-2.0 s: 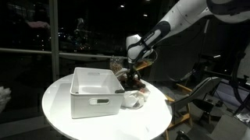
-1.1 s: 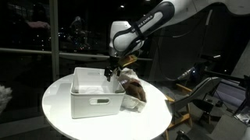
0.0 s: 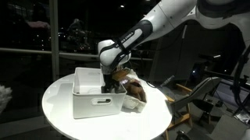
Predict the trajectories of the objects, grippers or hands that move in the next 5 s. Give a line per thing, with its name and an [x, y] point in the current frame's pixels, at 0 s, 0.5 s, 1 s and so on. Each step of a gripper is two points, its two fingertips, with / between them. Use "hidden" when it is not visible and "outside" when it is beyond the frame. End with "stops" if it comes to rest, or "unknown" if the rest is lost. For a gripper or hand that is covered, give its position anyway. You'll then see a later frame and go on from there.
green and orange plush toy: [110, 99] [109, 100] [108, 99] [107, 92] [107, 76] [119, 68] [126, 73] [127, 81] stops
gripper: [117, 94]/[109, 101] [114, 102]/[108, 107] [106, 103]/[104, 105] [105, 90]/[104, 91] [110, 69]/[108, 69] [123, 59]/[121, 59] [130, 67]/[129, 67] [131, 75]/[130, 75] [131, 80]/[129, 80] [131, 78]/[127, 80] [131, 63]/[122, 67]

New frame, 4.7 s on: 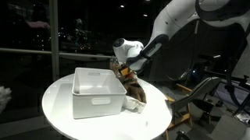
white plastic bin: [98, 93] [98, 93] [98, 93] [98, 93] [95, 93] [87, 92] [85, 92] stops
gripper: [132, 73]/[126, 75] [129, 63]/[118, 66] [123, 72]/[112, 75] [120, 79]/[110, 81] [116, 81]/[112, 82] [111, 82]/[110, 82] [112, 81]/[107, 81] [120, 73]/[109, 73] [133, 70]/[121, 71] [137, 77]/[127, 81] [135, 87]/[126, 93]

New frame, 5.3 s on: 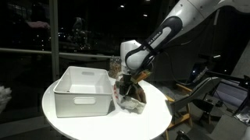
white plastic bag: [130, 92] [130, 93] [130, 92] [130, 92] [130, 88] [131, 85] [129, 86] [129, 88] [129, 89] stops
green and orange plush toy: [125, 83] [125, 84] [125, 83] [125, 83] [125, 80] [125, 77] [123, 78] [123, 82] [123, 83] stops
brown plush toy: [134, 93] [135, 93] [136, 94] [137, 94] [138, 86] [139, 80] [133, 82] [132, 87] [132, 89] [131, 90] [131, 91]
gripper: [134, 92]/[125, 99] [131, 99]/[123, 105] [130, 102]/[126, 105] [130, 102]/[129, 102] [131, 93]/[130, 93] [132, 81]/[131, 81] [126, 84]/[126, 84] [128, 85]/[126, 86] [132, 85]/[125, 88] [131, 86]/[122, 90] [129, 92]/[121, 96]

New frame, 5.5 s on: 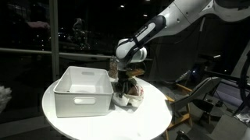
white plastic bag: [128, 91] [128, 92] [129, 89] [129, 87] [129, 85] [128, 85] [127, 87] stops
green and orange plush toy: [122, 85] [122, 85] [122, 82] [123, 81] [123, 80] [123, 79] stops
brown plush toy: [130, 91] [131, 91] [131, 89] [131, 87] [130, 85] [129, 85] [128, 87] stops
gripper: [125, 96]/[121, 98] [125, 97]/[125, 97] [127, 90]/[127, 90] [124, 78]/[124, 78] [128, 66]/[128, 66] [126, 73]/[126, 73] [124, 79]/[123, 79] [134, 65]/[127, 66] [135, 64]/[126, 68] [133, 63]/[126, 67] [133, 66]/[127, 70]

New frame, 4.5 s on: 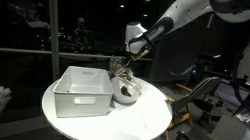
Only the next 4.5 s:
white plastic bag: [127, 87] [127, 87] [127, 87] [127, 86] [127, 83] [127, 78] [128, 78] stops
gripper: [133, 63]/[126, 68] [133, 66]/[127, 71] [131, 72]/[128, 75] [130, 73]/[130, 73] [133, 64]/[133, 65] [138, 49]/[138, 49] [137, 54]/[137, 54] [139, 56]/[137, 58] [140, 52]/[134, 57] [139, 54]/[130, 58]

